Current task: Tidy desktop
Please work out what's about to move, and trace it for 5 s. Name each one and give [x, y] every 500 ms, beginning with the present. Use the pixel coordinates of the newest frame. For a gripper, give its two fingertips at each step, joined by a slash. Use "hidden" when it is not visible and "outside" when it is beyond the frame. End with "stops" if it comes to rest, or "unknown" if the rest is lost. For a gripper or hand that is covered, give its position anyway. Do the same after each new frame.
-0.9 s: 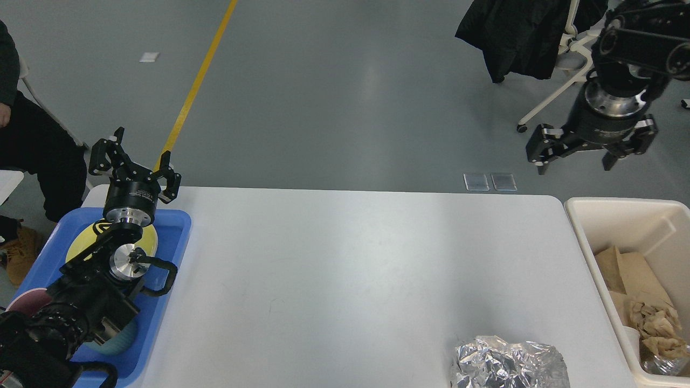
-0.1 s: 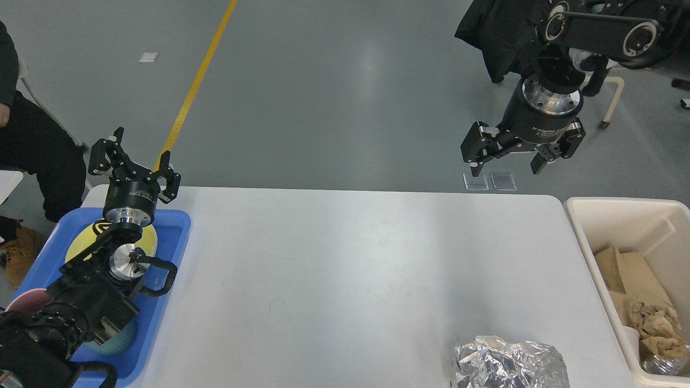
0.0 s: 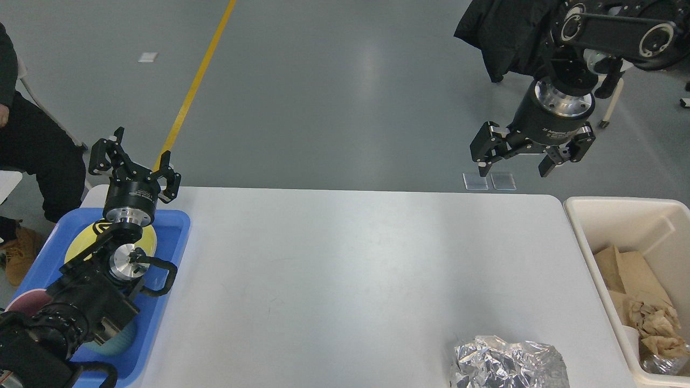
crumpled aluminum foil: [510, 372] [510, 372] [510, 372] [510, 372] [510, 372] [510, 372] [511, 375] [513, 379] [509, 366] [517, 316] [521, 222]
robot's right gripper: [489, 174]/[544, 174] [507, 232]/[558, 229] [523, 323]/[580, 319] [564, 364]/[624, 374] [549, 380]/outside [548, 382]/outside outside outside outside [571, 328]/[571, 328] [580, 220]/[580, 220]

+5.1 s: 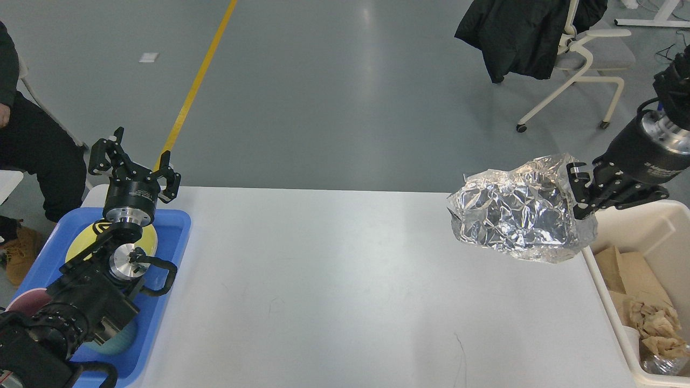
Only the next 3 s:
crumpled aluminum foil: [522, 209] [647, 163] [668, 255] [652, 278] [636, 277] [620, 278] [615, 280]
robot's right gripper: [577, 215]/[577, 215] outside outside [685, 259]/outside outside [519, 17]/[556, 49] [361, 83]/[386, 121]

